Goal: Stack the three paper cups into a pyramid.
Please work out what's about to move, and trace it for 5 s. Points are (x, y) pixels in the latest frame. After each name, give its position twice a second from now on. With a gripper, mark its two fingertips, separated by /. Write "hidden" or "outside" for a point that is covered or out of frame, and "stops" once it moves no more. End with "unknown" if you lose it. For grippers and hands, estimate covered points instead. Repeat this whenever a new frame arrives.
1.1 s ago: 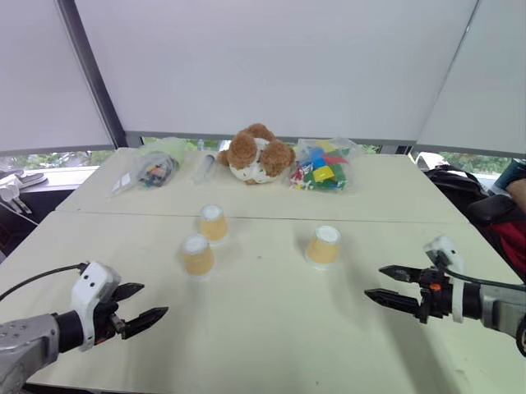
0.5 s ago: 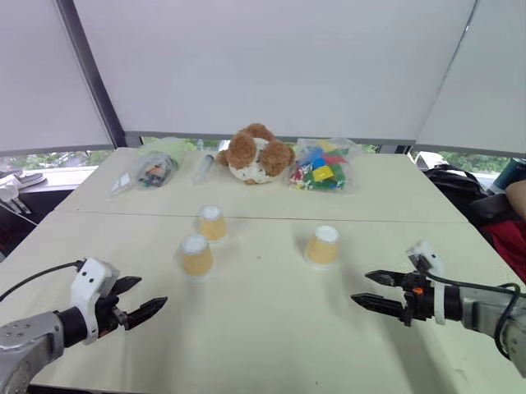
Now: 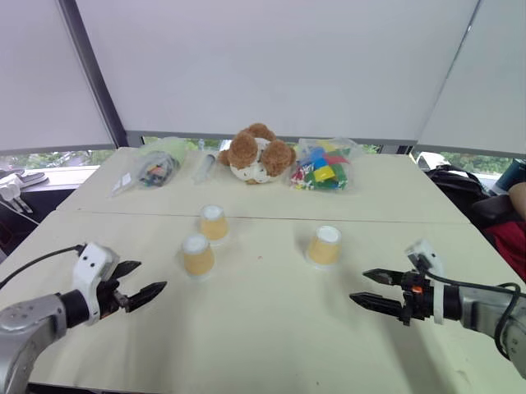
tan paper cup: (197, 256) (198, 256) (210, 258) (257, 272) (265, 277) stops
tan paper cup: (215, 225) (215, 225) (215, 225) (219, 223) (219, 223) (219, 223) (220, 229) (223, 243) (226, 257) (232, 269) (232, 272)
left gripper: (141, 263)/(167, 282) (186, 230)/(203, 252) (222, 235)/(231, 252) (269, 245)/(278, 268) (261, 237)/(274, 268) (227, 207)/(243, 230) (219, 201)/(234, 221) (222, 217)/(236, 236) (225, 233)/(238, 251) (231, 244)/(245, 265) (225, 246)/(241, 277)
right gripper: (362, 273)/(348, 295) (341, 256)/(331, 286) (338, 258)/(326, 290) (345, 262)/(332, 294) (346, 262)/(333, 294) (339, 252)/(327, 283) (339, 250)/(326, 280) (342, 250)/(328, 279) (345, 251)/(330, 279) (346, 250)/(331, 277) (349, 247)/(333, 273)

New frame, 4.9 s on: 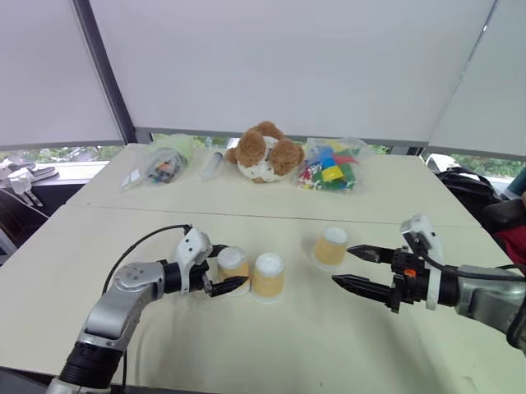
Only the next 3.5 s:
tan paper cup: (330, 248) (330, 248) (330, 248) (329, 247) (314, 239) (258, 220) (251, 231) (243, 242)
left gripper: (231, 247)/(249, 277) (199, 243)/(211, 277) (200, 243)/(213, 278) (198, 239)/(214, 273) (191, 241)/(207, 274) (177, 245)/(192, 279) stops
right gripper: (347, 250)/(331, 277) (357, 239)/(338, 259) (351, 229)/(330, 244) (343, 229)/(323, 242) (325, 220)/(308, 232) (270, 195)/(250, 210) (261, 203)/(240, 223) (251, 212)/(230, 236)

